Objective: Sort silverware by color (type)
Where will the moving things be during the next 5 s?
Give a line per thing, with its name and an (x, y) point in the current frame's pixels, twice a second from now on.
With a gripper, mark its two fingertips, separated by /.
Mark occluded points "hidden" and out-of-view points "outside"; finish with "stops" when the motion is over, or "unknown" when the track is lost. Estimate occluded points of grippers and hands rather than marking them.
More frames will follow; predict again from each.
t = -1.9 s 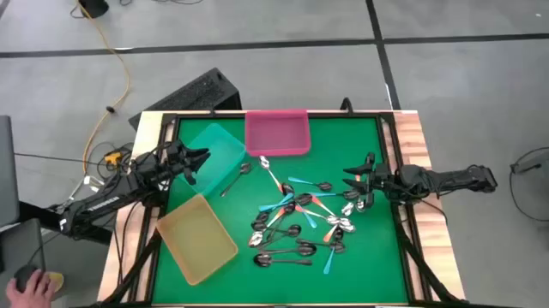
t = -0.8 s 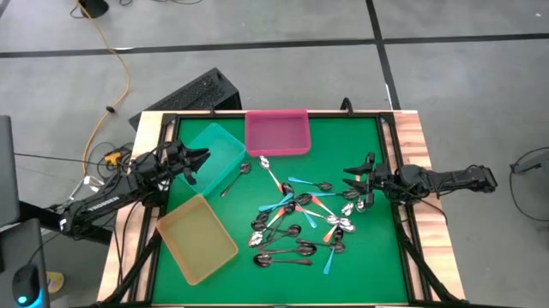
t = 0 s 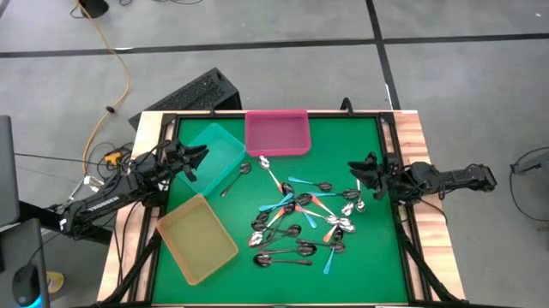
black spoon with blue handle: (311, 184) (311, 184) (311, 184) (311, 184) (311, 184) (311, 184) (311, 183) (310, 179) (285, 171) (228, 190) (198, 230)
robot's left gripper: (207, 147)/(208, 150) (208, 154)/(210, 157) (198, 146)/(198, 150) (185, 138)/(186, 142) (191, 141)/(193, 147) (191, 143)/(194, 149) (191, 143)/(193, 149) (190, 141)/(193, 147) (190, 140)/(193, 145) (186, 130)/(190, 135) (183, 124)/(187, 130)
robot's right gripper: (349, 171)/(348, 164) (354, 167)/(352, 161) (350, 158)/(353, 151) (338, 166)/(344, 156) (312, 182)/(315, 169) (308, 189)/(310, 176) (310, 186)/(311, 180) (310, 183)/(310, 182) (279, 167)/(279, 167) (226, 187)/(226, 187) (194, 237)/(194, 236)

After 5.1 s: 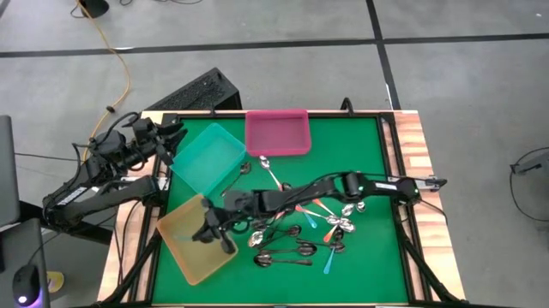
black spoon with blue handle: (194, 239) (197, 240) (207, 238) stops
robot's left gripper: (183, 124)/(187, 129) (183, 124)/(187, 129) (183, 124)/(187, 129) (186, 128)/(189, 134) (187, 130)/(189, 136) stops
robot's right gripper: (193, 240)/(193, 240) (195, 243)/(195, 242) (197, 242)/(195, 236) (250, 158)/(249, 149) (305, 144)/(307, 137) (305, 184)/(307, 178) (295, 193)/(299, 184) (275, 181)/(280, 172) (266, 178)/(272, 169) (269, 177)/(276, 169) (273, 177)/(274, 175)

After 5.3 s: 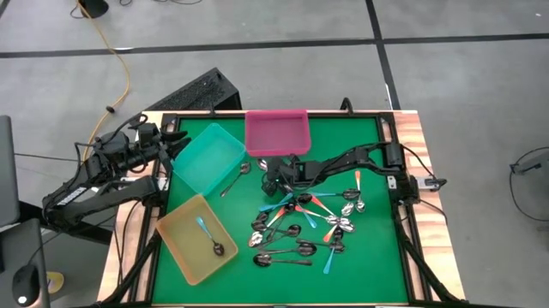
silver spoon with orange handle: (273, 176) (272, 181) (251, 165) (232, 145) (231, 138) (231, 132) (227, 129) (214, 133) (213, 139) (212, 145) (213, 147)
robot's left gripper: (188, 133)/(191, 138) (188, 133)/(191, 138) (188, 133)/(191, 138) (186, 128)/(188, 134) (182, 123)/(184, 129) (176, 117)/(177, 124) (170, 114)/(170, 122) stops
robot's right gripper: (274, 178)/(274, 178) (268, 178)/(269, 178) (249, 166)/(249, 166) (229, 144)/(229, 144) (229, 132)/(229, 132) (230, 130)/(230, 129) (227, 128)/(227, 128) (212, 133)/(212, 133) (208, 142)/(208, 142) (210, 145)/(210, 145) (210, 147)/(210, 147)

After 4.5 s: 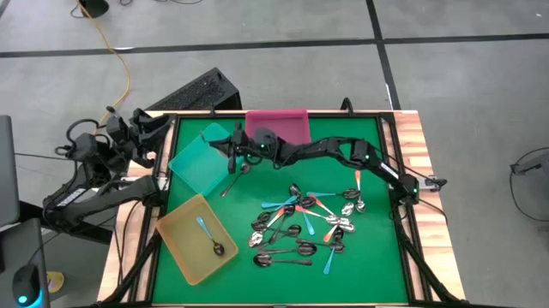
silver spoon with orange handle: (212, 145) (213, 147) (213, 148) (212, 147) (212, 149) stops
robot's right gripper: (210, 145)/(210, 145) (210, 147)/(210, 147) (210, 147)/(210, 147) (210, 145)/(210, 145) (202, 147)/(202, 146) (205, 154)/(205, 154) (209, 159)/(209, 159) (209, 158)/(210, 154) (224, 135)/(225, 127) (310, 140)/(312, 133) (340, 184)/(344, 178)

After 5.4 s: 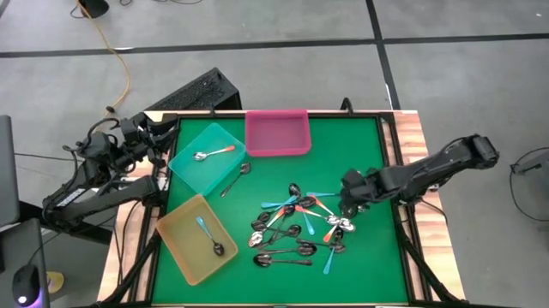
silver spoon with orange handle: (359, 192) (359, 192) (359, 192) (356, 192) (352, 192) (348, 192) (345, 190) (342, 186) (339, 181) (332, 159) (295, 135)
black spoon with blue handle: (335, 194) (335, 194) (335, 193) (335, 189) (333, 188) (331, 186) (329, 184) (327, 183) stops
robot's right gripper: (348, 195)/(352, 190) (359, 187)/(368, 184) (360, 187)/(371, 184) (354, 193)/(364, 190) (349, 191)/(359, 188) (344, 193)/(353, 190) (347, 196)/(351, 194) (348, 193)/(349, 193) (341, 181)/(341, 181) (334, 158)/(335, 158) (292, 127)/(292, 126)

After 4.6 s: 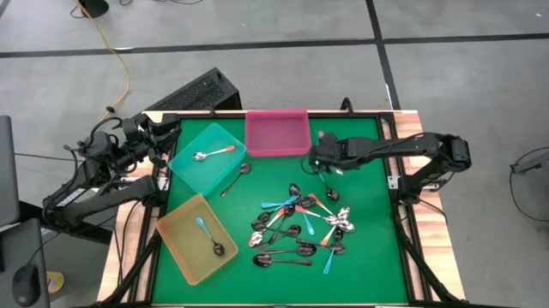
silver spoon with orange handle: (330, 154) (287, 130) (283, 131) (281, 131) (282, 131) (282, 132) (282, 134) stops
robot's right gripper: (329, 152)/(329, 152) (281, 126)/(281, 126) (277, 133)/(278, 133) (280, 132)/(280, 131) (281, 132)/(281, 132) (280, 133)/(281, 132) (280, 133)/(282, 130) (282, 122)/(283, 118) (307, 153)/(309, 148) (313, 214)/(313, 209) (319, 256)/(320, 251)

